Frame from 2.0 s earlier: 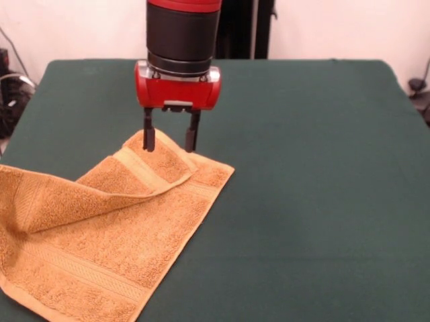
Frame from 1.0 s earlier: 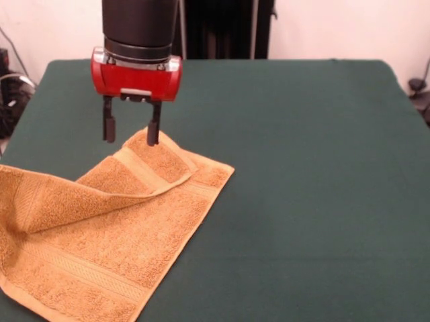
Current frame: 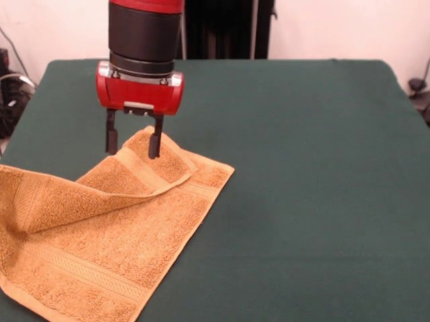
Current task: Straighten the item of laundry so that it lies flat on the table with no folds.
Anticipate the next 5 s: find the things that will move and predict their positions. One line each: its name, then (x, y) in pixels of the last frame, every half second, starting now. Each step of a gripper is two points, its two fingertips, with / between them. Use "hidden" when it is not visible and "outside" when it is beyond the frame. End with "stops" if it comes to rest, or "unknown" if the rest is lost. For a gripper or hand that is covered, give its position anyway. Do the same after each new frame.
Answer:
gripper: (152, 156)/(122, 152) (167, 156)/(138, 154) (179, 162)/(151, 161) (181, 162)/(153, 160) (181, 161)/(154, 160) (197, 161)/(170, 160) (208, 161)/(182, 161) (198, 163)/(172, 164) (192, 161)/(167, 163) (194, 161)/(168, 163) (196, 163)/(171, 165)

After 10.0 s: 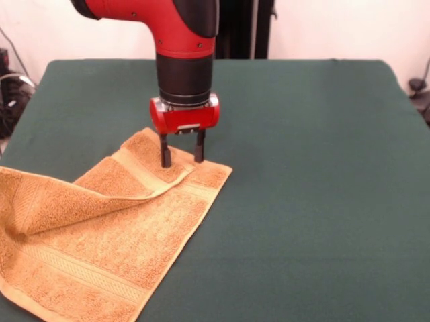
gripper: (198, 161)/(174, 165) (198, 161)/(175, 165) (191, 164)/(178, 166) (182, 166)/(181, 166) (182, 166)/(181, 166) (182, 166)/(181, 166) (182, 166)/(181, 166) (187, 168)/(163, 170) stops

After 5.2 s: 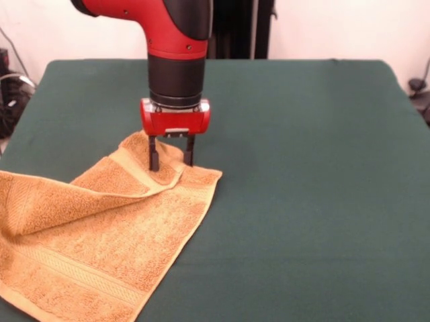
gripper: (187, 167)/(162, 168) (187, 167)/(162, 168) (187, 167)/(162, 168) (187, 165)/(163, 166) (185, 163)/(161, 164) (176, 160)/(152, 160) (177, 151)/(152, 152) (179, 147)/(154, 147) (177, 146)/(153, 147) (169, 143)/(145, 143) (160, 141)/(136, 141)

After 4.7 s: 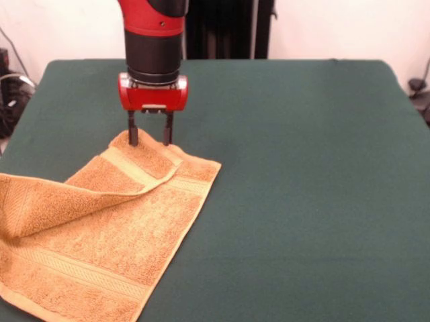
gripper: (166, 143)/(142, 143) (149, 136)/(125, 136) (134, 123)/(111, 124) (141, 124)/(118, 126) (145, 127)/(121, 129) (147, 129)/(122, 131) (149, 130)/(125, 132) (140, 134)/(139, 134) (135, 135)/(135, 135) (129, 138)/(129, 138) (123, 139)/(123, 139)

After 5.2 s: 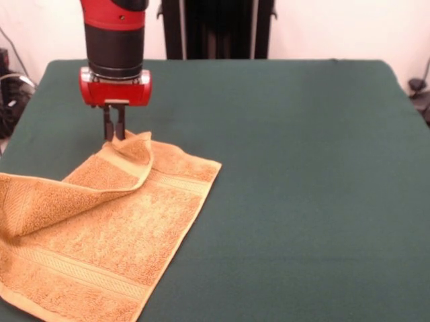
orange towel: (96, 227) (96, 227) (95, 226) (95, 223) (94, 221) (94, 219) stops
gripper: (120, 139)/(120, 139) (121, 136)/(121, 136) (120, 133)/(120, 133) (109, 126)/(109, 126) (109, 123)/(109, 123) (108, 122)/(108, 122) (105, 122)/(105, 122) (111, 122)/(111, 122) (116, 121)/(116, 121) stops

